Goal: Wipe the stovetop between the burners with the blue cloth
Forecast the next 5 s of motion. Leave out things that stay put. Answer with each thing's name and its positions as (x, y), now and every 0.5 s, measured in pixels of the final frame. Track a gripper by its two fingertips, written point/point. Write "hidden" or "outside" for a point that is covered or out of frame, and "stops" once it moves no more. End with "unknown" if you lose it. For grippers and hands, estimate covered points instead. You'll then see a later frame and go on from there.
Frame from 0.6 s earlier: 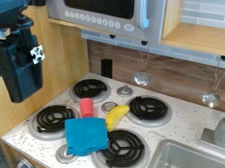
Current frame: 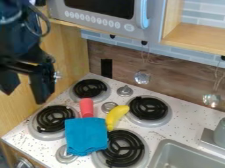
blue cloth: (86, 136) (86, 136) (86, 136) (87, 135) (89, 134) (103, 118) (109, 111) (108, 117) (99, 131) (90, 146) (88, 147)
yellow toy banana: (115, 115) (115, 115) (115, 115) (116, 115) (116, 115) (123, 111) (128, 105) (130, 107) stops
red plastic cup: (86, 108) (86, 108) (86, 108) (87, 107) (88, 106) (83, 102) (84, 104) (86, 105) (84, 104) (82, 104) (80, 103)
black robot gripper: (8, 94)/(41, 103) (33, 107)/(62, 114) (59, 120)/(83, 124) (70, 128)/(92, 132) (72, 133)/(93, 136) (87, 115)/(108, 119) (96, 109)/(117, 111) (94, 114)/(115, 117) (81, 130)/(102, 136) (66, 147)/(87, 156) (63, 148)/(84, 157)

